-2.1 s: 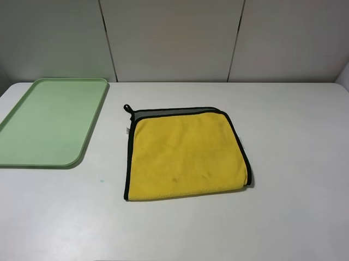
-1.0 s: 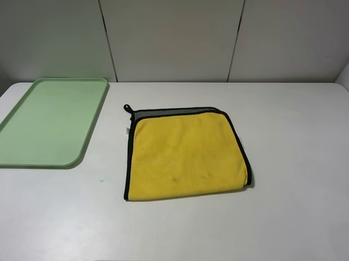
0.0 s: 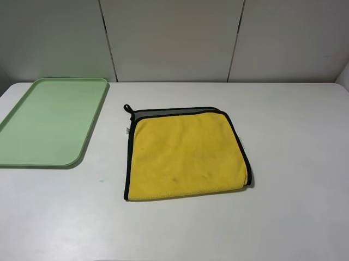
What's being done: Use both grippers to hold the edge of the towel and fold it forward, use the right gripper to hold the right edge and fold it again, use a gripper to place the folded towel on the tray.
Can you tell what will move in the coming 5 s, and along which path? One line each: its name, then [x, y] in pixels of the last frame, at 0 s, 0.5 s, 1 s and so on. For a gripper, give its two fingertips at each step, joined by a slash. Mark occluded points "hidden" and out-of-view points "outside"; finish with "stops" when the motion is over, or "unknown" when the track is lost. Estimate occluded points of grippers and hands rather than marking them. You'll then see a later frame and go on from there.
left gripper: outside outside outside [82, 191]/[72, 145] [103, 204]/[99, 158] [105, 210]/[104, 166] [104, 211]/[103, 166] [103, 212]/[102, 167] [106, 210]/[104, 165] [123, 197]/[119, 155] [143, 207]/[139, 165]
right gripper: outside outside outside [254, 132]/[282, 96] [240, 141]/[267, 111] [250, 184]/[257, 144] [249, 200]/[249, 161] [248, 209]/[245, 170] [246, 214]/[242, 176] stops

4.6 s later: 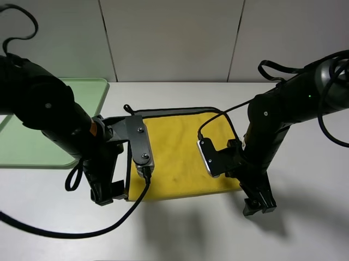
yellow towel with black trim: [187, 153] [187, 153] [187, 153] [187, 153] [186, 154] [185, 155] [185, 157] [186, 159] [188, 159] [191, 158] [192, 158]
left gripper: [125, 195]/[121, 153] [145, 208]/[142, 166] [161, 216]/[158, 174] [164, 215]/[160, 175] [163, 212]/[160, 179] [162, 200]/[160, 185] [161, 193]/[160, 189] [160, 194]/[159, 191] [157, 192]/[156, 189] [153, 189]/[153, 185] [150, 182]/[150, 178]
right gripper: [245, 213]/[240, 175] [243, 213]/[240, 175] [242, 213]/[239, 175] [241, 213]/[238, 175] [237, 207]/[235, 176] [229, 193]/[229, 179] [225, 186]/[225, 182] [228, 191]/[227, 187] [232, 190]/[232, 186] [236, 186]/[236, 182] [238, 182]/[239, 177]

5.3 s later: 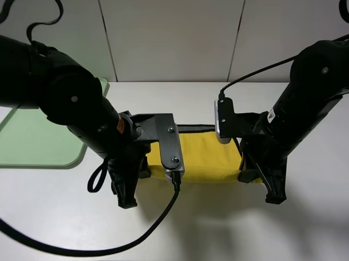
yellow towel with black trim: [193, 158] [193, 166] [192, 169] [192, 169] [191, 168] [181, 165] [183, 162] [184, 160] [185, 161] stops
left gripper: [148, 176]/[148, 172] [144, 182]/[143, 178] [139, 187]/[139, 182] [141, 172]/[140, 168] [142, 158]/[142, 153] [142, 145]/[141, 141] [150, 139]/[149, 135] [154, 137]/[152, 131] [154, 139]/[150, 126] [152, 140]/[144, 118] [151, 141]/[138, 109]
right gripper: [240, 180]/[240, 176] [240, 190]/[240, 186] [245, 187]/[245, 183] [242, 173]/[243, 169] [239, 161]/[240, 156] [228, 157]/[230, 152] [231, 147]/[232, 143] [231, 142]/[233, 137] [230, 142]/[234, 131] [230, 143]/[238, 121] [229, 143]/[241, 111]

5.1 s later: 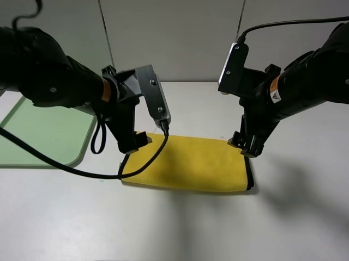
left gripper: [151, 141]/[137, 108] [132, 116]/[98, 77] [87, 149]/[48, 113] outside outside outside outside outside outside outside outside
right gripper: [229, 144]/[242, 110] [235, 145]/[258, 105] [239, 152]/[268, 109] [239, 153]/[268, 111] [238, 155]/[267, 113] [236, 155]/[265, 113] [234, 153]/[263, 113] [231, 154]/[262, 117] [227, 162]/[264, 138] [224, 171]/[266, 159] [226, 173]/[270, 166]

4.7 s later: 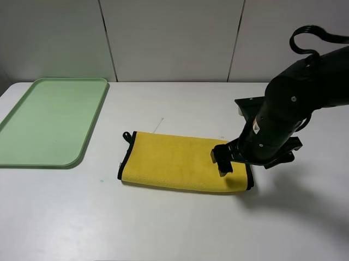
yellow towel with black trim: [187, 163] [187, 163] [187, 163] [188, 162] [190, 162] [192, 162] [206, 157] [222, 148] [239, 133] [244, 129] [236, 136]
right gripper: [222, 174]/[267, 166] [228, 173]/[271, 165] [234, 171]/[275, 164] [237, 170]/[261, 166] [239, 169]/[244, 168] [241, 169]/[245, 168] [254, 148]/[258, 146] [266, 124]/[271, 123] [274, 104]/[278, 102] [271, 103]/[275, 102] [252, 123]/[257, 121]

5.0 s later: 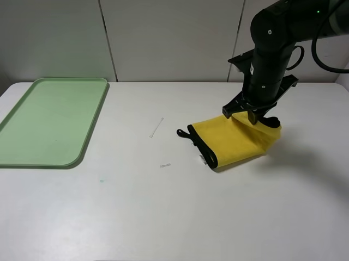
yellow towel with black trim: [236, 136] [228, 137] [222, 139] stops
right gripper: [252, 123]/[257, 121] [235, 124]/[240, 122] [221, 125]/[225, 124] [205, 122]/[229, 122] [197, 122]/[236, 122] [222, 130]/[265, 124] [261, 143]/[309, 130] [325, 188]/[348, 179] outside outside outside

